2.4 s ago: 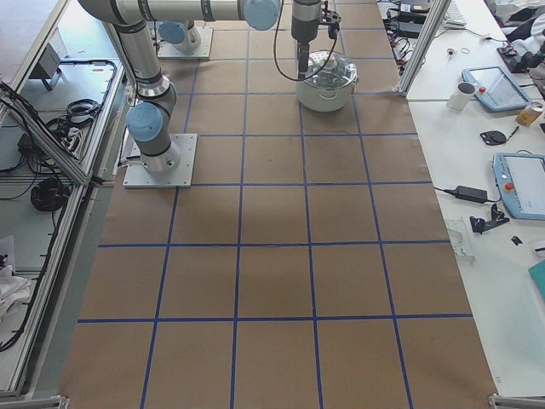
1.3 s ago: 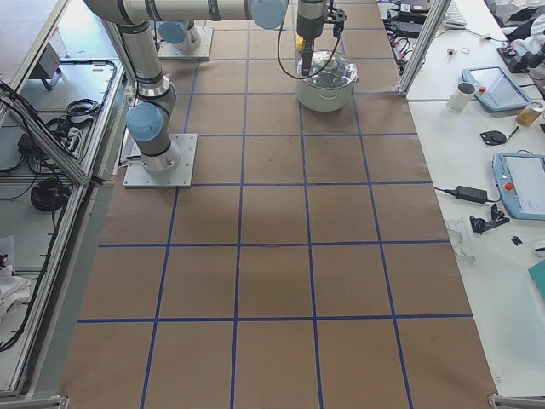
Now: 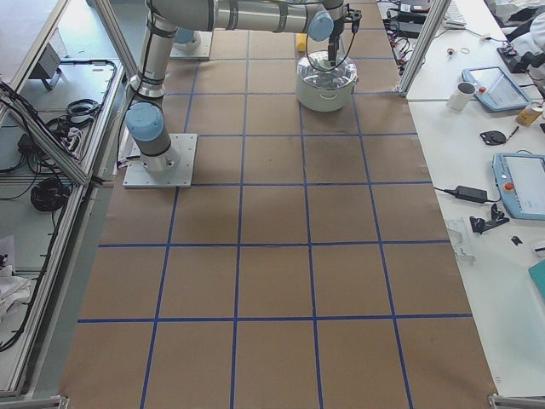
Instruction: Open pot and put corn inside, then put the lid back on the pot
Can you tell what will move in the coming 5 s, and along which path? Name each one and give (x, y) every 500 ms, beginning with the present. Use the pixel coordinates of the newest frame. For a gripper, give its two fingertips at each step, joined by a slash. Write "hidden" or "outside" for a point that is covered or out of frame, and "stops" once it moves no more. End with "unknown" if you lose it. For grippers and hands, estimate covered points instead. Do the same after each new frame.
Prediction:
glass pot lid: (327, 70) (327, 70) (327, 70) (327, 70) (327, 70) (320, 69) (309, 68) (297, 68) (295, 70) stops
robot's left gripper: outside (294, 1)/(312, 4) (295, 18)/(313, 20) (294, 25)/(311, 26) (290, 28)/(306, 30) (291, 33)/(307, 34) (286, 38)/(303, 40) (288, 40)/(300, 41) (290, 35)/(298, 36) (295, 1)/(302, 3) (298, 2)/(305, 4)
robot's right gripper: (336, 52)/(334, 67) (335, 55)/(334, 70) (331, 54)/(330, 69) (331, 56)/(331, 69) (331, 60)/(331, 68) (332, 55)/(333, 63) (324, 42)/(324, 50) (301, 51)/(301, 60) (302, 58)/(303, 68) stops

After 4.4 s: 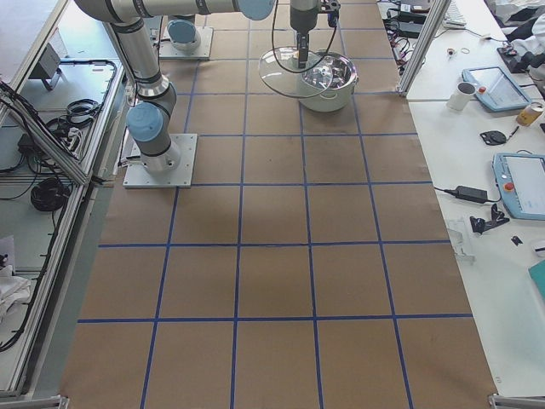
yellow corn cob: hidden hidden hidden (327, 34) (333, 52) (331, 59) (327, 65) (324, 71) (323, 75) (323, 78) (324, 80)
robot's left gripper: (293, 8)/(301, 9) outside/(304, 2) (310, 14)/(317, 15) (325, 34)/(333, 34) (328, 53)/(336, 53) (323, 63)/(331, 62) (322, 64)/(329, 64) (318, 68)/(325, 68) (317, 71)/(325, 71) (314, 68)/(329, 68) (315, 55)/(329, 54)

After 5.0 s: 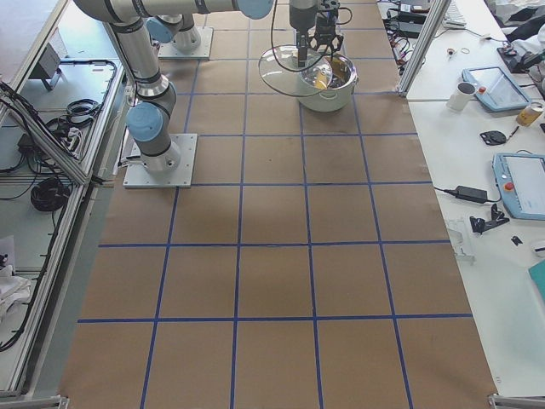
glass pot lid: (295, 72) (306, 63) (316, 54) (322, 54) (324, 60) (327, 67) stops
robot's left gripper: (315, 55)/(329, 54) (306, 24)/(321, 24) outside outside outside outside outside outside stops
robot's right gripper: (304, 55)/(304, 65) (321, 50)/(321, 59) (324, 41)/(324, 49) (324, 42)/(324, 50) (328, 49)/(328, 56) (332, 55)/(331, 63) (332, 57)/(332, 65) stops

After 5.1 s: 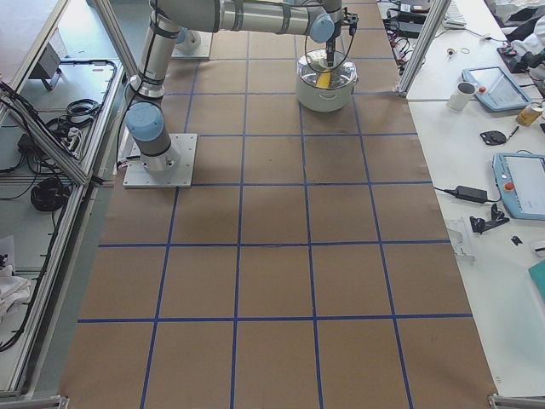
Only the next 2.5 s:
robot's right gripper: (331, 60)/(331, 67) (332, 57)/(332, 66) (323, 43)/(324, 58) (298, 49)/(298, 66) (291, 48)/(292, 65) (291, 49)/(292, 65)

